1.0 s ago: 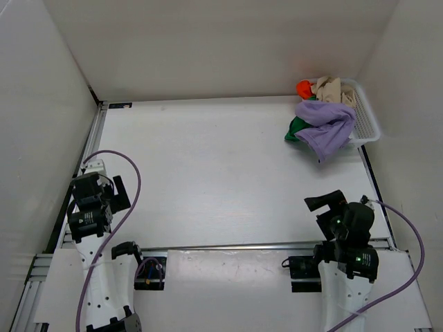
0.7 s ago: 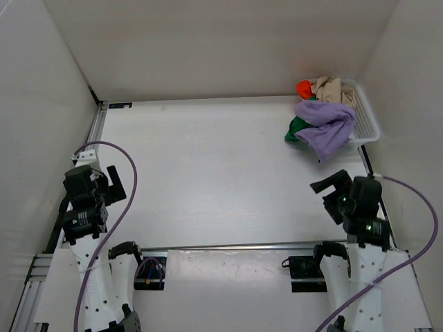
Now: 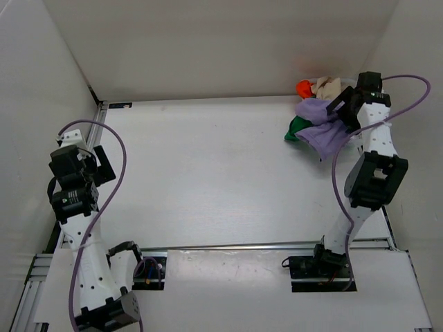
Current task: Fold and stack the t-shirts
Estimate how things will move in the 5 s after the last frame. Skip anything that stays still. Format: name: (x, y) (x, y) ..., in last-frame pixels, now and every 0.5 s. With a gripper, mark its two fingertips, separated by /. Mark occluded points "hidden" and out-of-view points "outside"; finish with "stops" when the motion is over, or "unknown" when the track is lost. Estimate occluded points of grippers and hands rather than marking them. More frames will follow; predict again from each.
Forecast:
purple t-shirt: (326, 127) (329, 121) (312, 118) (244, 158) (215, 177) (215, 177) (215, 177) (235, 180) (239, 180) (237, 177) (236, 176)
robot's left gripper: (76, 179)/(105, 169) (78, 181)/(106, 170) (91, 180)/(118, 171) (100, 177)/(127, 171) (124, 185)/(148, 181) (170, 206)/(190, 214) (184, 209)/(184, 209) (144, 183)/(146, 183) (210, 199)/(220, 212) (245, 215)/(251, 228) (244, 220)/(245, 222)
robot's right gripper: (330, 112)/(347, 128) (340, 109)/(340, 109) (348, 60)/(348, 60) (241, 82)/(258, 89) (240, 164)/(260, 167) (230, 204)/(244, 206) (232, 202)/(232, 202) (271, 183)/(271, 183) (266, 190)/(266, 190) (275, 185)/(276, 185) (274, 195)/(283, 201)

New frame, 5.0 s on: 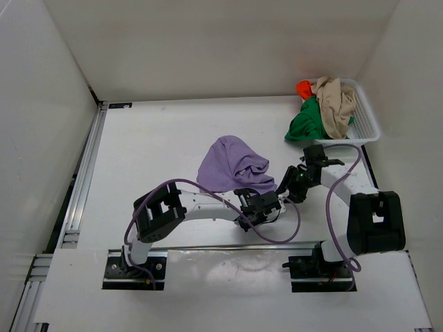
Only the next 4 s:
purple t-shirt: (236, 176) (234, 175) (227, 185) (201, 183) (201, 183) (205, 182) (214, 181) stops
robot's left gripper: (244, 220)/(245, 222) (235, 221)/(235, 222) (165, 194)/(167, 195) (102, 155)/(123, 152) (146, 217)/(166, 228) (147, 219)/(148, 219) (135, 204)/(157, 208) (147, 171)/(161, 171) (152, 179)/(159, 179)
robot's right gripper: (274, 195)/(283, 201) (276, 206)/(277, 207) (282, 186)/(282, 186) (284, 193)/(284, 193) (283, 194)/(283, 194) (285, 181)/(285, 181) (297, 157)/(297, 157) (294, 168)/(294, 168) (294, 169)/(294, 169)

